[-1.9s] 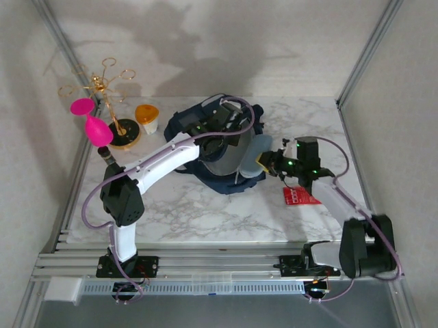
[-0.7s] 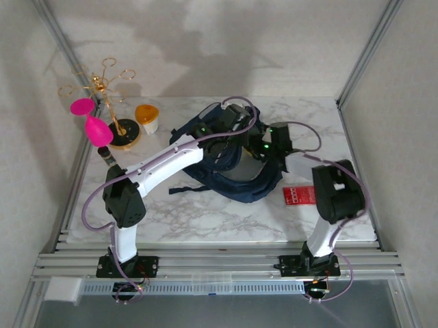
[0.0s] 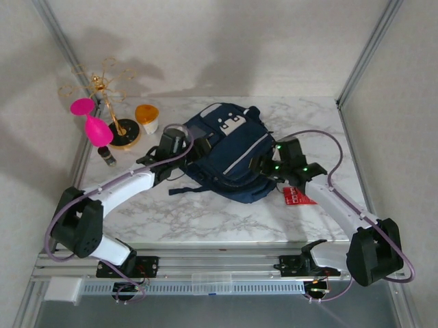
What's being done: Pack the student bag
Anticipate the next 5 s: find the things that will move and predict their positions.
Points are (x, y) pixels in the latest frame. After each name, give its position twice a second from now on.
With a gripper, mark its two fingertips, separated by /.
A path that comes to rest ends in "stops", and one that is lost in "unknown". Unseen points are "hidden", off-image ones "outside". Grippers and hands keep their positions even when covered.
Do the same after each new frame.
robot's left gripper: (196, 153)/(208, 146) (206, 163)/(215, 155) (217, 161)/(219, 158) (219, 160)/(220, 159) (219, 160)/(220, 159) (218, 159)/(218, 159) (217, 158)/(217, 158) (216, 158)/(216, 158) (215, 158)/(215, 157) (211, 153)/(211, 153) (197, 151)/(201, 147)
robot's right gripper: (253, 165)/(264, 170) (251, 167)/(261, 171) (255, 165)/(269, 168) (233, 181)/(244, 184) (233, 174)/(238, 177) (233, 176)/(239, 179) (236, 176)/(241, 178) (236, 177)/(242, 179) (239, 176)/(240, 176) (247, 175)/(248, 175) (239, 175)/(240, 175)

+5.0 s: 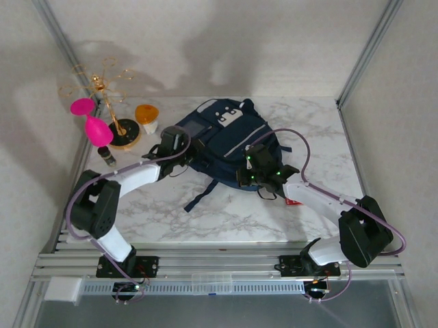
navy blue backpack: (230, 143) (227, 143) (225, 144) (218, 143) (217, 143) (217, 143) (210, 146) (201, 149) stops
robot's left gripper: (197, 151)/(201, 146) (220, 168)/(223, 162) (224, 164)/(224, 164) (206, 160)/(206, 159) (214, 175)/(219, 165) (210, 169)/(210, 168) (174, 164)/(174, 164) (168, 171)/(172, 162) (186, 178)/(190, 168) (186, 176)/(190, 167) (182, 185)/(185, 180)
robot's right gripper: (240, 175)/(240, 175) (234, 179)/(234, 179) (236, 178)/(236, 178) (237, 178)/(237, 178) (231, 177)/(231, 177) (233, 179)/(233, 179) (246, 171)/(246, 171) (229, 170)/(231, 170) (218, 170)/(226, 167) (217, 174)/(223, 171) (214, 179)/(218, 177)

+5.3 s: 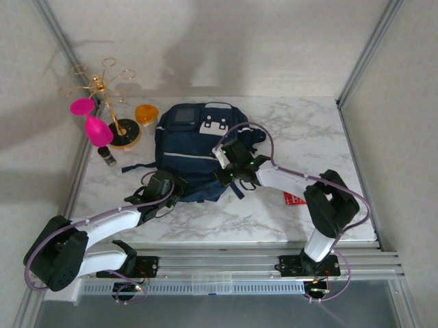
robot's left gripper: (180, 188)/(183, 183) (180, 187)/(183, 180) (182, 179)/(186, 173) (181, 178)/(184, 173) (185, 176)/(187, 169) (186, 169)/(186, 169) (186, 163)/(186, 163) (186, 158)/(186, 158) (186, 158)/(186, 158) (182, 154)/(182, 154) (170, 153)/(170, 153)
robot's right gripper: (219, 174)/(219, 174) (216, 172)/(218, 171) (207, 171)/(220, 160) (204, 172)/(217, 153) (201, 157)/(214, 142) (202, 158)/(217, 146) (211, 165)/(225, 160) (211, 168)/(221, 164) (214, 165)/(216, 163) (225, 158)/(225, 158) (235, 150)/(235, 150)

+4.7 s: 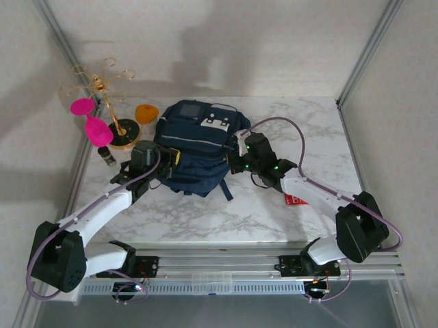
navy blue backpack: (198, 146) (209, 147) (211, 149) (207, 151) (203, 153) (199, 152) (196, 152) (194, 152) stops
robot's left gripper: (176, 152)/(176, 152) (154, 149)/(154, 149) (161, 151)/(162, 148) (203, 174)/(205, 162) (210, 175)/(210, 170) (196, 164)/(196, 164) (184, 170)/(184, 170) (184, 170)/(184, 170) (184, 170)/(184, 170) (182, 170)/(182, 170) (169, 175)/(169, 175)
robot's right gripper: (230, 157)/(230, 156) (245, 144)/(245, 144) (243, 140)/(243, 140) (238, 157)/(238, 157) (238, 157)/(238, 157) (244, 159)/(244, 159) (232, 151)/(233, 151) (217, 179)/(222, 174) (215, 175)/(216, 174) (225, 167)/(225, 167) (250, 172)/(250, 172)

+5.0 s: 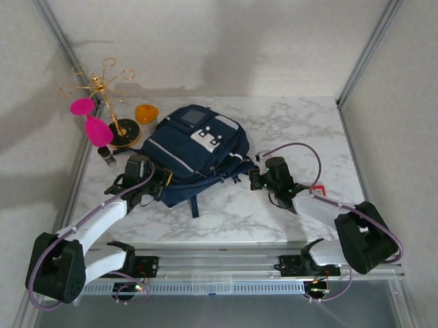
navy blue backpack: (192, 153) (192, 153) (191, 153) (191, 154) (191, 154) (202, 153) (217, 151) (222, 150) stops
robot's left gripper: (169, 175)/(169, 174) (169, 173)/(169, 173) (168, 172)/(168, 172) (167, 172)/(167, 172) (167, 172)/(167, 172) (168, 172)/(168, 172) (188, 162)/(188, 162) (186, 159)/(194, 155) (212, 169)/(222, 167) (213, 167)/(218, 166) (209, 163)/(209, 162)
robot's right gripper: (251, 172)/(251, 172) (213, 168)/(219, 164) (215, 165)/(220, 162) (217, 148)/(227, 146) (201, 152)/(210, 153) (202, 150)/(204, 151) (228, 149)/(228, 149) (231, 146)/(231, 146) stops

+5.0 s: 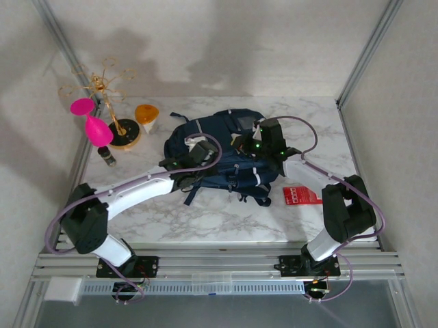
robot's left gripper: (208, 162)/(209, 162) (199, 160)/(199, 160) (199, 162)/(199, 162) (200, 162)/(200, 162) (198, 165)/(198, 165) (209, 172)/(209, 172) (203, 169)/(203, 169) (204, 172)/(204, 172) (208, 175)/(208, 175) (201, 172)/(201, 172) (194, 169)/(194, 169)
robot's right gripper: (233, 143)/(233, 143) (235, 140)/(240, 145) (221, 152)/(228, 162) (219, 154)/(224, 163) (214, 152)/(214, 152) (239, 151)/(239, 151) (238, 148)/(248, 157) (225, 161)/(231, 167) (226, 157)/(227, 157) (245, 147)/(245, 147) (246, 142)/(247, 143)

